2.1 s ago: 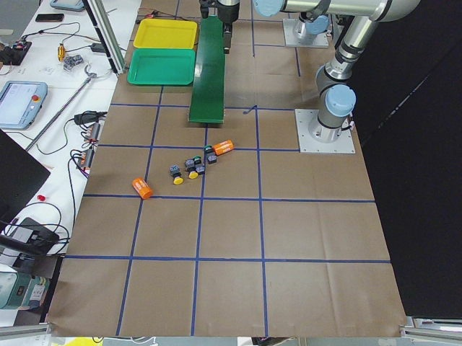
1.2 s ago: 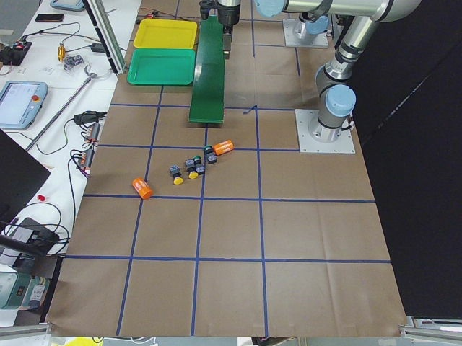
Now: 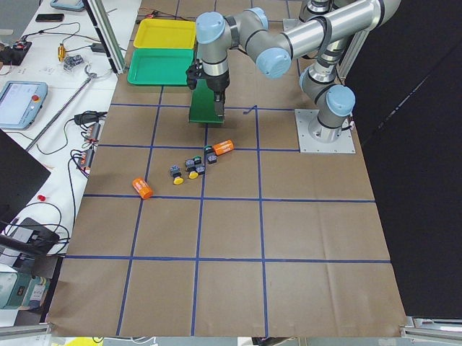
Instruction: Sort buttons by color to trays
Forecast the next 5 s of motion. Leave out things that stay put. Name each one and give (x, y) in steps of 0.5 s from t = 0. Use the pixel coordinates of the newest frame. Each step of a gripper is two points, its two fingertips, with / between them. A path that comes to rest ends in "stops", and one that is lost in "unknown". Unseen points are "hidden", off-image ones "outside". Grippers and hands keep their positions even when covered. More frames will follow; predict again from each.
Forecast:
orange cylinder: (223, 147) (223, 147) (223, 147) (223, 147) (222, 145) (219, 137) (215, 128) (211, 119) (211, 113) (210, 106) (209, 99)
robot's left gripper: (221, 117)/(223, 100) (221, 135)/(222, 117) (221, 150)/(221, 135) (222, 152)/(221, 137) (224, 154)/(223, 141) (223, 154)/(223, 145) (217, 145)/(218, 136) (207, 123)/(213, 116) (203, 107)/(213, 104) (204, 102)/(214, 101) (199, 102)/(217, 100)
robot's right gripper: outside outside outside outside outside outside outside outside outside outside (239, 1)/outside

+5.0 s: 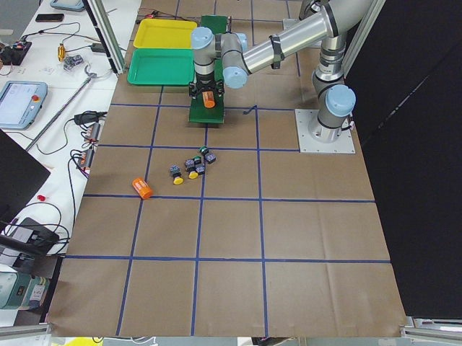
orange cylinder: (209, 99) (209, 91) (210, 84) (210, 77) (210, 70) (211, 64) (212, 58) (212, 53) hidden hidden hidden
green push button: (207, 154) (207, 154) (207, 154) (207, 154) (207, 154) (206, 143) (206, 121) (205, 100) (207, 94) (209, 88) (210, 80)
robot's left gripper: (198, 102)/(217, 101) (197, 122)/(215, 116) (197, 145)/(214, 135) (197, 154)/(213, 144) (198, 156)/(211, 149) (202, 152)/(208, 148) (199, 132)/(206, 129) (202, 99)/(209, 98) (206, 92)/(213, 91) (198, 93)/(216, 91) (192, 124)/(210, 117)
robot's right gripper: (239, 1)/outside (240, 1)/(223, 1) outside outside (233, 0)/(215, 1) (228, 4)/(211, 2) (232, 3)/(214, 2) (233, 5)/(216, 4) (234, 6)/(216, 6) (235, 8)/(218, 8) (235, 11)/(218, 11)

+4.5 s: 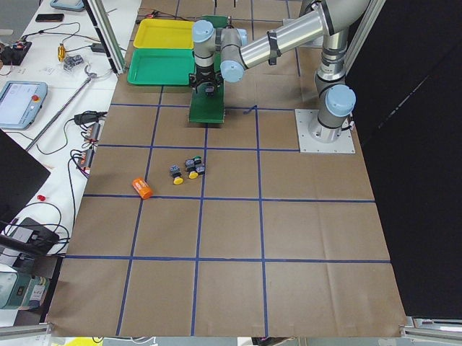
orange cylinder: hidden hidden (214, 31) hidden hidden hidden hidden hidden hidden (214, 10) (214, 10)
green push button: (209, 88) (210, 80) (211, 73) (211, 67) (212, 62) (212, 55) (210, 49) (206, 43) (189, 47) (176, 53) (170, 63)
robot's left gripper: (198, 94)/(216, 91) (192, 125)/(210, 117) (192, 150)/(209, 140) (195, 158)/(211, 147) (194, 160)/(210, 150) (195, 160)/(211, 150) (194, 162)/(210, 151) (193, 163)/(209, 153) (196, 162)/(212, 152) (199, 162)/(215, 151) (195, 163)/(212, 155)
robot's right gripper: (235, 8)/(218, 8) (235, 11)/(218, 11) (228, 23)/(211, 23) (223, 50)/(206, 48) (222, 60)/(205, 58) (219, 57)/(205, 56) (215, 53)/(207, 53) (211, 45)/(203, 44) (195, 45)/(188, 43) (180, 57)/(171, 55) (190, 47)/(174, 43)

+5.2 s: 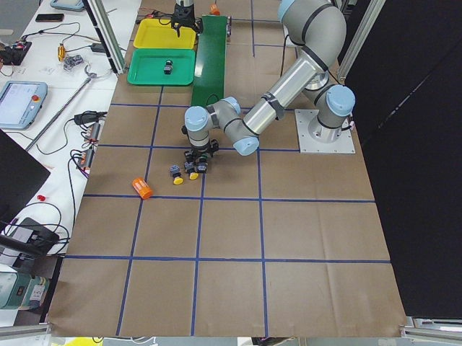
green push button: (202, 164) (203, 149) (203, 135) (204, 121) (205, 107) (207, 94) (208, 86) hidden hidden hidden (209, 61)
robot's left gripper: (195, 163)/(211, 156) (200, 162)/(207, 159) (200, 142)/(208, 139) (201, 109)/(209, 107) (205, 97)/(213, 97) (196, 97)/(214, 96) (186, 123)/(206, 117) (179, 150)/(198, 142) (180, 163)/(198, 154) (184, 171)/(202, 161) (185, 173)/(202, 164)
robot's right gripper: (197, 41)/(181, 38) (214, 30)/(197, 30) (225, 27)/(208, 27) (224, 26)/(207, 27) (221, 28)/(204, 27) (221, 28)/(204, 28) (222, 29)/(204, 28) (222, 30)/(205, 29) (222, 31)/(205, 30) (220, 35)/(203, 33) (215, 50)/(199, 47)

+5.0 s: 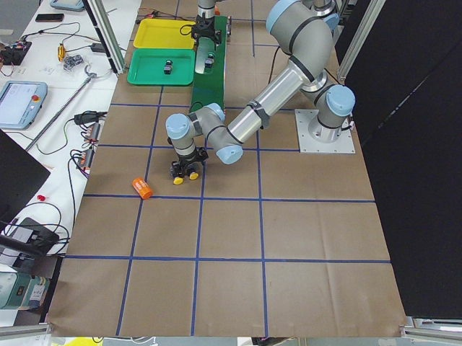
green push button: (209, 61) (210, 55) (209, 49) (204, 42) (191, 33) (177, 33) (170, 45) (162, 57) (160, 61) stops
yellow push button: (191, 170) (192, 170) (192, 165) (190, 148) (192, 123) (197, 103) (203, 97) (209, 92) hidden hidden (212, 72)
robot's left gripper: (185, 174)/(202, 164) (185, 174)/(200, 167) (188, 173)/(196, 169) (185, 161)/(194, 158) (186, 121)/(195, 120) (199, 105)/(208, 105) (203, 104)/(216, 104) (191, 115)/(210, 112) (181, 144)/(201, 138) (170, 165)/(189, 157) (167, 174)/(186, 165)
robot's right gripper: (215, 51)/(199, 48) (219, 55)/(204, 53) (217, 49)/(205, 48) (211, 41)/(205, 41) (196, 31)/(190, 30) (174, 33)/(168, 31) (171, 42)/(159, 39) (175, 37)/(158, 33) (199, 24)/(182, 24) (216, 23)/(199, 24) (217, 29)/(200, 28)

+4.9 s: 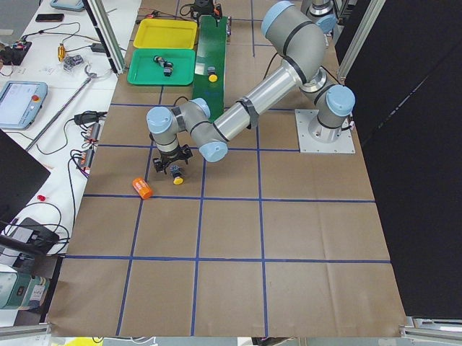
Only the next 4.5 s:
yellow push button: (212, 74) (213, 68) (213, 62) (214, 56) (214, 51) hidden hidden hidden hidden (180, 35)
yellow push button: (176, 174) (176, 174) (176, 173) (176, 161) (182, 127) (192, 117) (202, 108) (209, 99) (210, 91) (210, 84)
robot's left gripper: (167, 172)/(186, 163) (169, 177)/(187, 168) (173, 176)/(184, 171) (173, 164)/(181, 161) (182, 125)/(190, 123) (201, 108)/(208, 107) (205, 106)/(216, 105) (189, 110)/(209, 106) (169, 135)/(189, 127) (144, 162)/(163, 151)
robot's right gripper: (217, 27)/(200, 27) (218, 35)/(201, 34) (222, 50)/(206, 49) (222, 56)/(206, 55) (220, 53)/(206, 52) (213, 45)/(205, 44) (203, 30)/(196, 28) (186, 23)/(179, 22) (185, 22)/(171, 19) (200, 12)/(184, 10)

